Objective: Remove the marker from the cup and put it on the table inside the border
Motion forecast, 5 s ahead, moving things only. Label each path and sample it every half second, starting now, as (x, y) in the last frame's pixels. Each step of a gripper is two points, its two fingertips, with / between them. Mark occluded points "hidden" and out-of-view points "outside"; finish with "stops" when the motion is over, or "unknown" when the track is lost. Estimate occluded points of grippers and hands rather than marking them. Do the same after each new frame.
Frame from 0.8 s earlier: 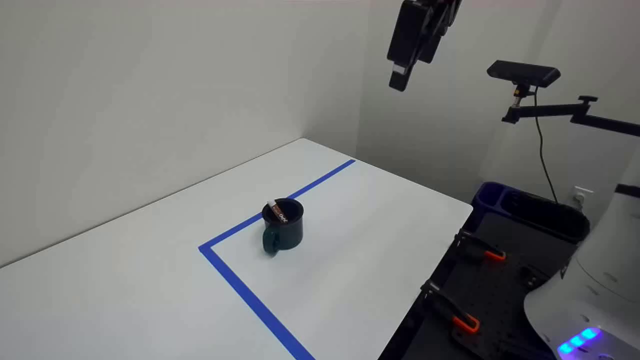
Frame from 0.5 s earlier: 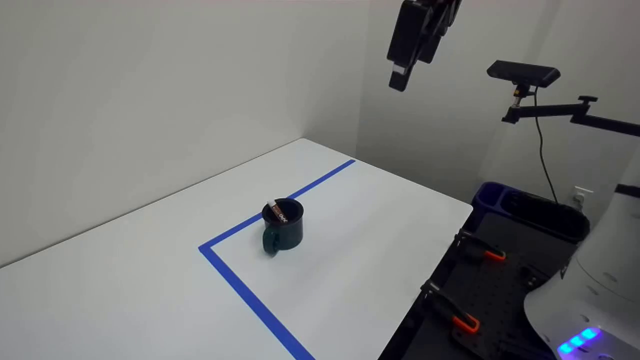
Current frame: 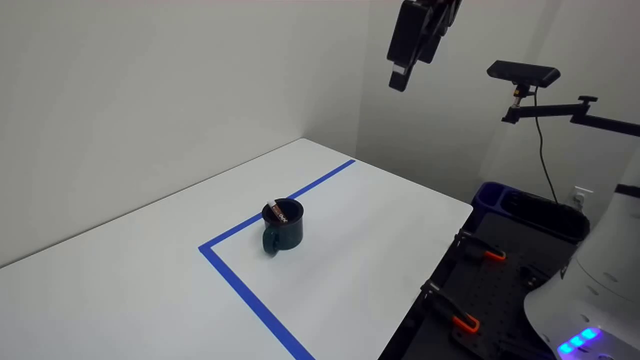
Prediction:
gripper: (420, 61)/(396, 86) (418, 62)/(394, 87) (381, 89)/(357, 111) (343, 130)/(321, 152) (317, 158)/(294, 179) (302, 176)/(279, 197) (296, 191)/(274, 211) (289, 202)/(274, 216) (287, 206)/(275, 218) stops

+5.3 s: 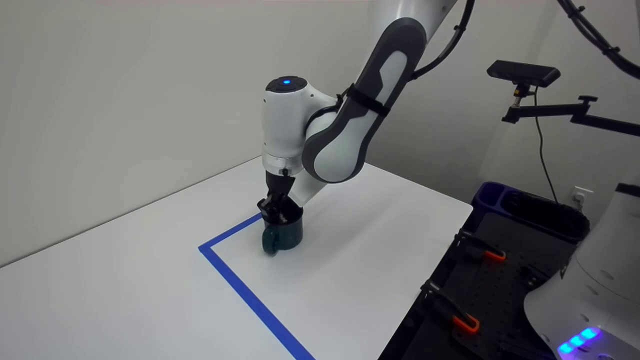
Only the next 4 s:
marker with red cap: (283, 218) (279, 219) (275, 201) (296, 182) (319, 191) (326, 213) (324, 218) stops
gripper: (285, 212)/(274, 222) (278, 216)/(274, 221) (266, 193)/(261, 198) (293, 170)/(288, 174) (319, 185)/(314, 188) (324, 209)/(319, 212) (322, 214)/(318, 217) (326, 209)/(314, 216) (326, 191)/(305, 202)

